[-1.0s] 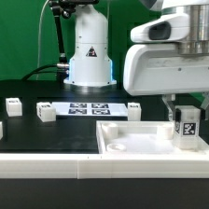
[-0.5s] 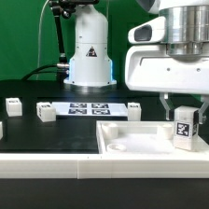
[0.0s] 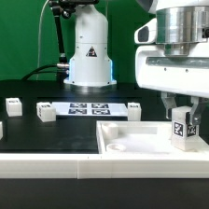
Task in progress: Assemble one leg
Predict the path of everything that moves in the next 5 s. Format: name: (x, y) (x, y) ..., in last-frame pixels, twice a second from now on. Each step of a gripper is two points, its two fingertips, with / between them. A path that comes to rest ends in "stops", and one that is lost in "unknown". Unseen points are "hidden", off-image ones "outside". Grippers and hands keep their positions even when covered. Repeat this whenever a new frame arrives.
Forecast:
gripper: (176, 120)/(190, 123) (167, 118)/(201, 124) (165, 120)/(207, 121) (172, 121)/outside (181, 122)/(198, 121) (179, 121)/(198, 122) (179, 120)/(194, 124) (178, 120)/(191, 124) (170, 119)/(207, 126) (169, 122)/outside (173, 122)/(207, 121)

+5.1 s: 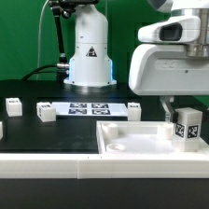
white table leg with tags: (187, 130) (189, 130) (188, 130) (187, 130) (187, 129) (187, 129) (187, 129) (188, 129) (188, 130) (182, 130) (175, 129)
white square tabletop: (153, 139) (153, 139) (153, 139) (153, 139) (153, 139) (153, 139) (153, 139) (153, 139) (153, 139) (149, 137) (144, 138)
gripper: (173, 122)/(207, 121) (181, 122)/(199, 122) (180, 121)/(199, 123) (180, 120)/(195, 124) (174, 118)/(201, 126) (168, 120)/outside (170, 124)/(207, 123) (177, 124)/(200, 123) (179, 124)/(197, 124) (175, 122)/(194, 125) (165, 121)/(187, 126)

